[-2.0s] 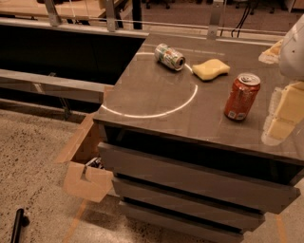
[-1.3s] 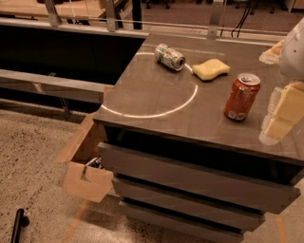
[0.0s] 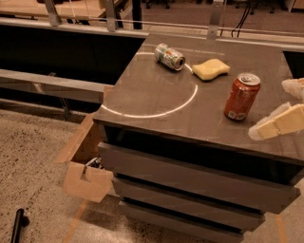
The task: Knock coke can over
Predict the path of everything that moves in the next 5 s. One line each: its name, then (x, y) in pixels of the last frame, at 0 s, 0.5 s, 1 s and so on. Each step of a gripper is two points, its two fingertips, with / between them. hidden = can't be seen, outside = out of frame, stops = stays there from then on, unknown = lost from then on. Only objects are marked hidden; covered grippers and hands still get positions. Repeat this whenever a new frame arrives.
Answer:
red coke can: (242, 97) (242, 97) (242, 97) (242, 97) (242, 97) (242, 97) (242, 97) (247, 92) (255, 85) (263, 70) (260, 63)
robot gripper: (252, 134)/(285, 84) (246, 135)/(285, 94) (238, 131)/(282, 101) (232, 127)/(278, 98) (226, 123)/(275, 95) (223, 118)/(271, 92) (223, 111)/(268, 90) (231, 101)/(255, 89) (240, 94)/(262, 84) (250, 84)/(271, 66) (252, 80)/(264, 52)

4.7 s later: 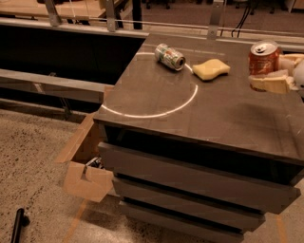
red coke can: (264, 65) (257, 62) (247, 63) (235, 70) (224, 83) (212, 96) (206, 105) (203, 109) (202, 111) (200, 113) (199, 113)
robot gripper: (251, 81)/(272, 59) (252, 80)/(260, 49) (247, 81)/(245, 47) (238, 86)/(230, 53) (229, 97)/(216, 68) (221, 108)/(203, 83) (216, 114)/(196, 91) (214, 118)/(194, 95) (213, 119)/(193, 96) (212, 121)/(191, 98) (217, 126)/(187, 96)

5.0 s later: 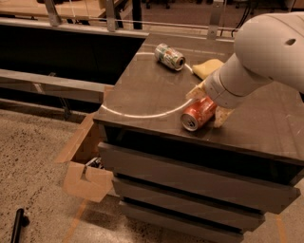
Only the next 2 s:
red coke can: (199, 113) (194, 108) (192, 107) stops
robot gripper: (217, 126)/(187, 96) (228, 132)/(181, 86) (238, 133)/(190, 78) (246, 131)/(206, 72) (254, 129)/(222, 66)

